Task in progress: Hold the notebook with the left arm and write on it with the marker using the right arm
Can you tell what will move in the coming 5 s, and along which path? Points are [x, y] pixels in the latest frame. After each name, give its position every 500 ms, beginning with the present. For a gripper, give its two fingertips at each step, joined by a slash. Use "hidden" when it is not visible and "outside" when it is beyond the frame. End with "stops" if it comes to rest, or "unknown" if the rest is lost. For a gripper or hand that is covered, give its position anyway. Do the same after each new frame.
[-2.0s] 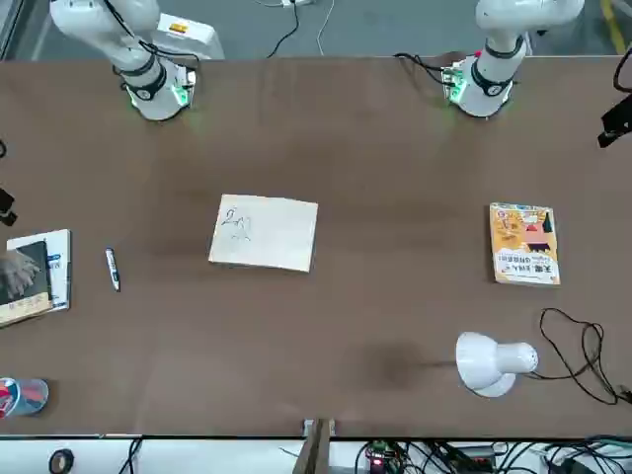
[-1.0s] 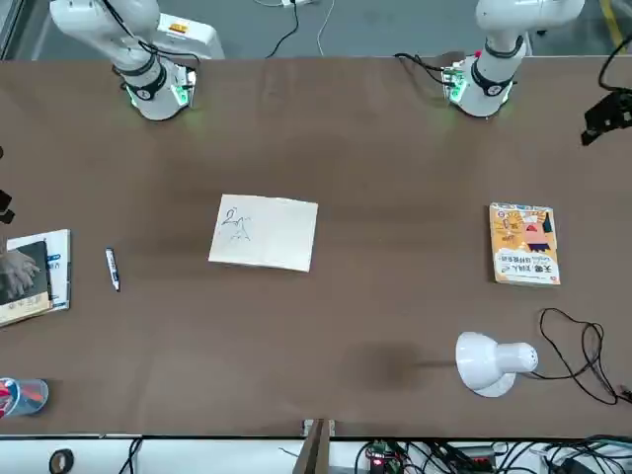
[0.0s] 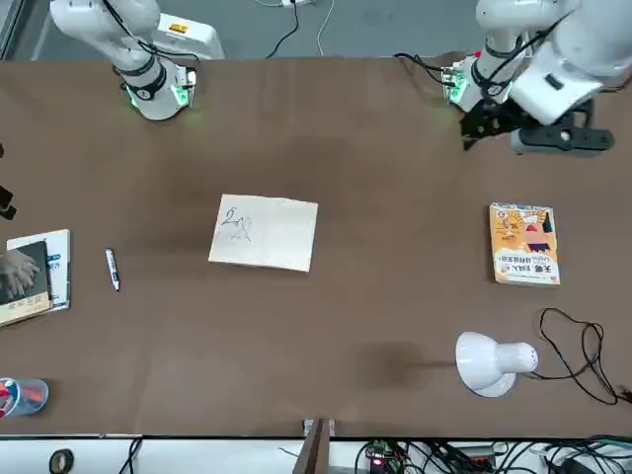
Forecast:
left gripper: [12, 218]/[17, 210] [15, 218]/[20, 209] [18, 216]/[23, 207] [24, 215]/[28, 207] [31, 215]/[35, 207] [35, 215]/[39, 206] [37, 215]/[41, 206] [39, 215]/[42, 206] [40, 215]/[44, 206] [42, 215]/[46, 206] [46, 214]/[49, 206]
right gripper: [464, 142]/[467, 150] [411, 152]/[414, 160] [366, 163]/[369, 170] [339, 175]/[341, 182] [320, 191]/[323, 198] [310, 205]/[313, 211] [305, 211]/[308, 217] [299, 214]/[302, 220] [294, 217]/[297, 223] [291, 219]/[294, 225] [286, 220]/[289, 226]

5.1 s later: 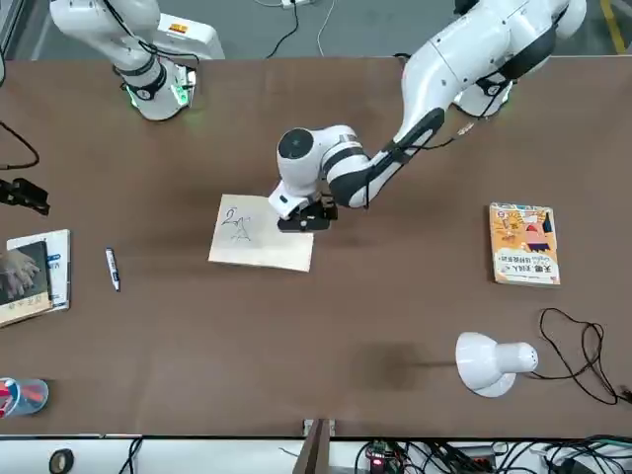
left gripper: [46, 214]/[49, 205] [37, 224]/[41, 215] [20, 223]/[25, 214] [17, 223]/[23, 214] [18, 223]/[23, 214] [19, 222]/[24, 214] [20, 222]/[25, 214] [22, 223]/[27, 215] [33, 228]/[38, 220] [41, 234]/[45, 227] [62, 244]/[66, 239]
right gripper: [285, 220]/[288, 226] [287, 224]/[290, 230] [288, 227]/[291, 233] [292, 233]/[295, 239] [294, 237]/[297, 243] [296, 240]/[299, 246] stops

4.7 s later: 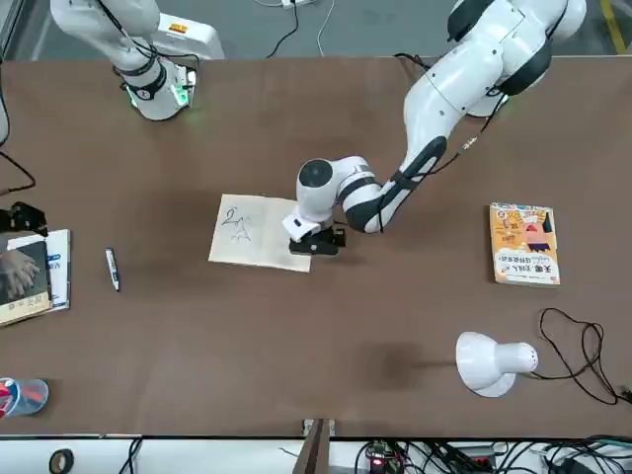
left gripper: [43, 236]/[47, 230] [75, 250]/[79, 246] [99, 257]/[105, 253] [103, 256]/[114, 250] [103, 256]/[116, 251] [104, 257]/[119, 251] [105, 257]/[122, 250] [105, 257]/[123, 251] [105, 259]/[124, 252] [105, 261]/[124, 254] [103, 263]/[117, 259]

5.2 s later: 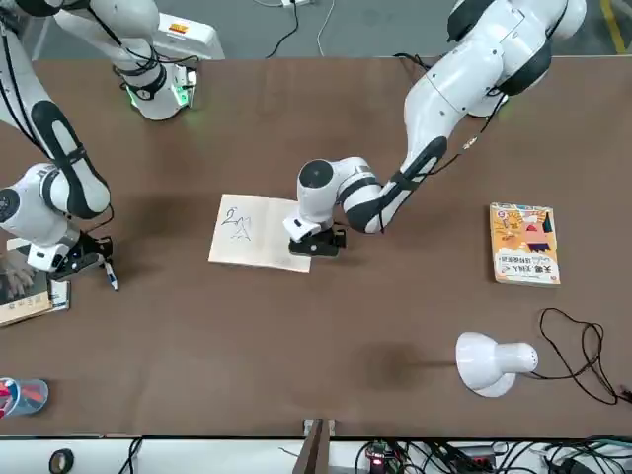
white and blue marker: [110, 270] [109, 270] [119, 270] [130, 270] [157, 262] [187, 249] [210, 236] [214, 229] [218, 222] [221, 217] [223, 215]
left gripper: [103, 265]/[112, 262] [103, 265]/[112, 263] [117, 263]/[122, 259] [131, 261]/[134, 256] [159, 254]/[161, 249] [188, 243]/[190, 238] [212, 231]/[213, 226] [216, 225]/[217, 220] [221, 218]/[220, 213] [224, 214]/[223, 209] [226, 212]/[225, 207]

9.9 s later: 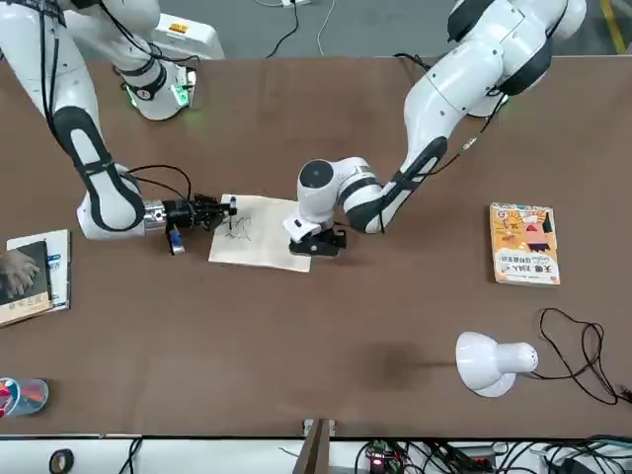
white and blue marker: [232, 215] [230, 220] [228, 223] [224, 226] [224, 226] [227, 224] [233, 222] stops

